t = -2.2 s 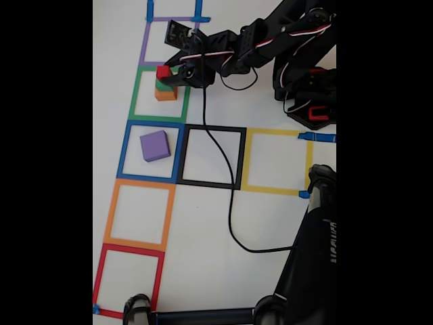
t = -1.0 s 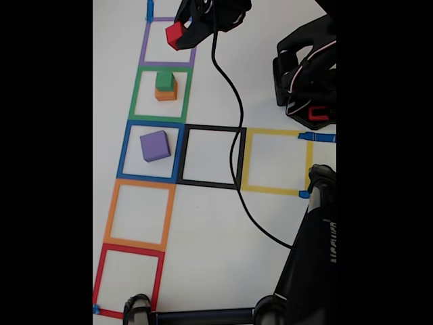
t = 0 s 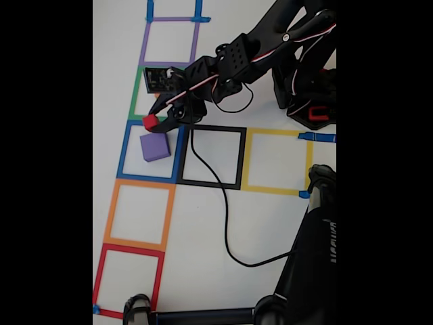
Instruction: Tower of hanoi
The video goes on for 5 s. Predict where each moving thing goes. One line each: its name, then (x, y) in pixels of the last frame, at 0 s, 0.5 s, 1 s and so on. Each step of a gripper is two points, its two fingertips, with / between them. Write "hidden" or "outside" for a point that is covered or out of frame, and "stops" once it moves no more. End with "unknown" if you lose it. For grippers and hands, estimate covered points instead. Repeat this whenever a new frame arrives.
red cube: (151, 123) (150, 131) (150, 138) stops
black robot gripper: (149, 114)/(152, 130) (148, 123)/(151, 139) (148, 128)/(150, 144) (145, 120)/(147, 133) (142, 112)/(144, 123) (151, 91)/(151, 103) (166, 60)/(164, 76) (182, 30)/(177, 49) (182, 28)/(176, 52) (172, 45)/(165, 74) (166, 56)/(159, 87)

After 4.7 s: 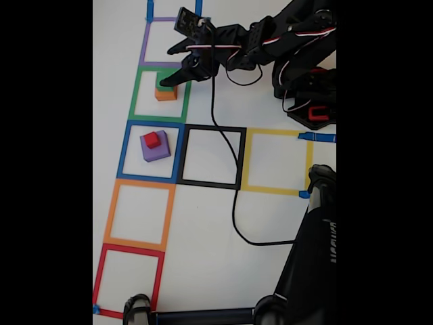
green cube: (165, 81) (165, 81) (165, 81) (165, 81) (165, 80) (165, 79) (163, 71) (169, 54) (177, 15) (187, 5) (188, 24)
black robot gripper: (168, 52)/(160, 83) (165, 58)/(158, 89) (162, 64)/(156, 95) (163, 66)/(157, 93) (165, 68)/(159, 91) (166, 70)/(161, 89) (165, 61)/(159, 81) (171, 45)/(165, 65) (180, 10)/(175, 27) (191, 3)/(186, 14) (191, 19)/(184, 35)

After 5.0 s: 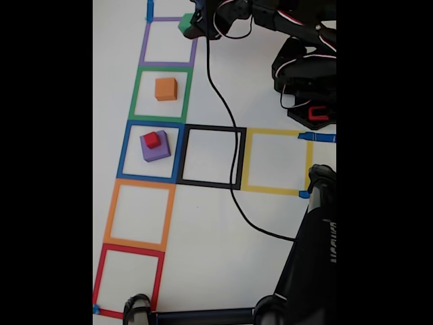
green cube: (188, 24) (177, 38) (169, 41) stops
black robot gripper: (191, 19)/(184, 35) (180, 32)/(173, 47) (172, 35)/(164, 50) (172, 35)/(163, 52) (169, 26)/(161, 42) (170, 25)/(165, 36) (177, 35)/(177, 46) (185, 45)/(188, 56) (182, 70)/(186, 86) (165, 102)/(172, 129) (162, 114)/(170, 145)

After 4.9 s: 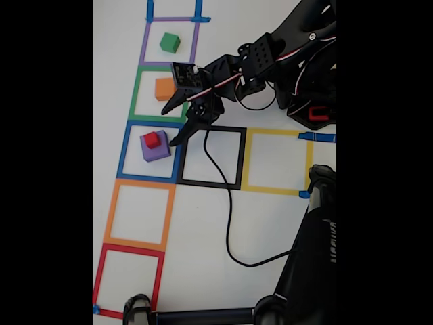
red cube: (152, 140) (152, 140) (152, 140) (152, 140) (152, 140) (152, 139) (148, 137) (151, 112) (175, 38) (188, 8) (184, 21)
black robot gripper: (162, 113)/(170, 144) (161, 117)/(170, 148) (154, 122)/(163, 152) (147, 126)/(156, 156) (146, 130)/(153, 157) (145, 133)/(149, 148) (143, 131)/(146, 146) (147, 104)/(149, 121) (172, 30)/(172, 50) (186, 2)/(184, 20) (185, 15)/(179, 30)

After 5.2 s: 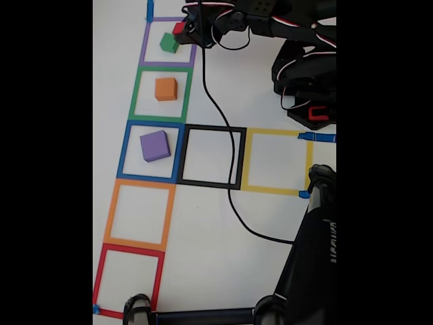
red cube: (180, 30) (169, 30) (168, 33) stops
black robot gripper: (182, 24)/(175, 38) (171, 23)/(163, 37) (170, 26)/(162, 41) (170, 27)/(161, 42) (169, 27)/(159, 43) (167, 22)/(158, 37) (163, 10)/(157, 23) (179, 11)/(177, 23) (194, 7)/(192, 22) (188, 39)/(185, 71) (176, 60)/(173, 98)

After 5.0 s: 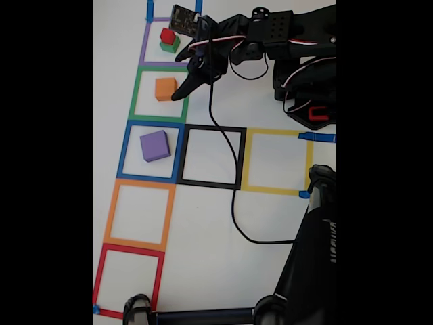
orange cube: (166, 89) (166, 89) (166, 89) (166, 89) (166, 89) (166, 90) (167, 91) (157, 81) (157, 66) (156, 74) (153, 99)
black robot gripper: (176, 60)/(173, 98) (170, 60)/(165, 98) (170, 65)/(165, 102) (167, 70)/(162, 106) (165, 74)/(161, 105) (165, 77)/(161, 103) (168, 79)/(164, 102) (159, 67)/(155, 93) (157, 49)/(157, 81) (155, 57)/(157, 90) (151, 84)/(155, 115)

